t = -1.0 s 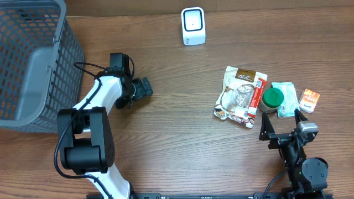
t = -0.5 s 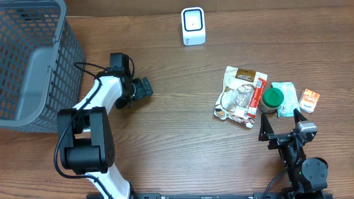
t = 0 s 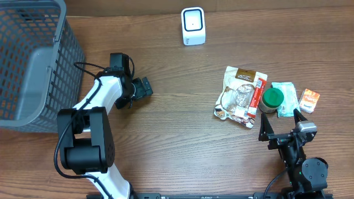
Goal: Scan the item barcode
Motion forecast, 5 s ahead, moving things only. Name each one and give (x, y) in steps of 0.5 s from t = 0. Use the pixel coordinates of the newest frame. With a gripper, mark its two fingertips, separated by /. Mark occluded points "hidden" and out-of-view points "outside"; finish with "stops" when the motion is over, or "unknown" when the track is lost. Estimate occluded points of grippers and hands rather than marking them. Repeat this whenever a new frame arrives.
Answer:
robot's left gripper: (129, 102)/(150, 92) (129, 102)/(150, 92) (128, 102)/(150, 92) (115, 83)/(140, 73) (88, 81)/(120, 73) (95, 121)/(126, 113) (101, 163)/(131, 154) (98, 159)/(128, 152) (87, 124)/(119, 123) (77, 113)/(113, 121) (102, 108)/(130, 109)

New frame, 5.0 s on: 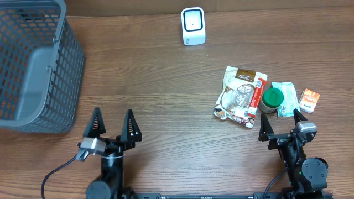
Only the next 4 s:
robot's left gripper: (102, 108)/(130, 109) (112, 117)/(139, 115) stops

